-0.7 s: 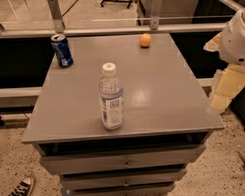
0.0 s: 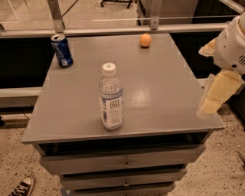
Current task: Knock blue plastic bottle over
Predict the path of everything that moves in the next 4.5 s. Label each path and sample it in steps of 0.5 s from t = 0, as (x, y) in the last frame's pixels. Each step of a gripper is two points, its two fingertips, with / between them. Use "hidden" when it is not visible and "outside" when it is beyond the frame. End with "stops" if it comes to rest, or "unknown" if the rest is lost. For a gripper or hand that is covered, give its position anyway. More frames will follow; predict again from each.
clear plastic bottle with blue and white label: (111, 98) (111, 98) (110, 97) (109, 95) (108, 93) (114, 84) (134, 84) (155, 92) (162, 92) (159, 91)
robot gripper with yellow fingers: (201, 114)/(199, 52) (166, 118)/(178, 59) (141, 115)/(160, 61) (121, 110)/(145, 62) (101, 105)/(130, 62) (100, 89)/(130, 55) (108, 87)/(136, 55) (123, 87)/(150, 55) (150, 88)/(172, 54) (167, 90)/(187, 54)

